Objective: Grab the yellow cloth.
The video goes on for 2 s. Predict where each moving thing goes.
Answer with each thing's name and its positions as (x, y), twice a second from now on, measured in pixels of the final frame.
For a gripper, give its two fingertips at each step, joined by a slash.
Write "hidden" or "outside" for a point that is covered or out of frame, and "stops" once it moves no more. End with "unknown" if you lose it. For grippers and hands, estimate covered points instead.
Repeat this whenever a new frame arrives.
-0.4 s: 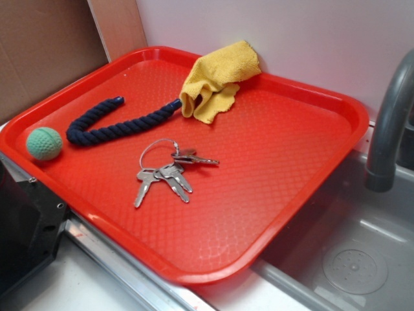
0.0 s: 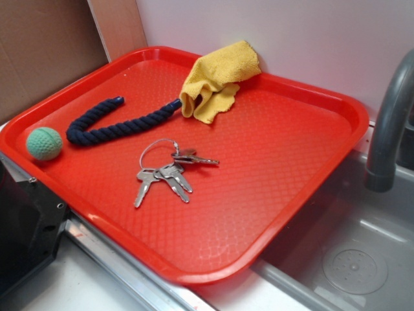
yellow cloth: (217, 79) (216, 80) (210, 83) (204, 86) (200, 88)
black robot gripper: outside (68, 27)/(111, 50) (109, 57)/(144, 75) (150, 88)/(176, 100) (175, 106)/(196, 115)

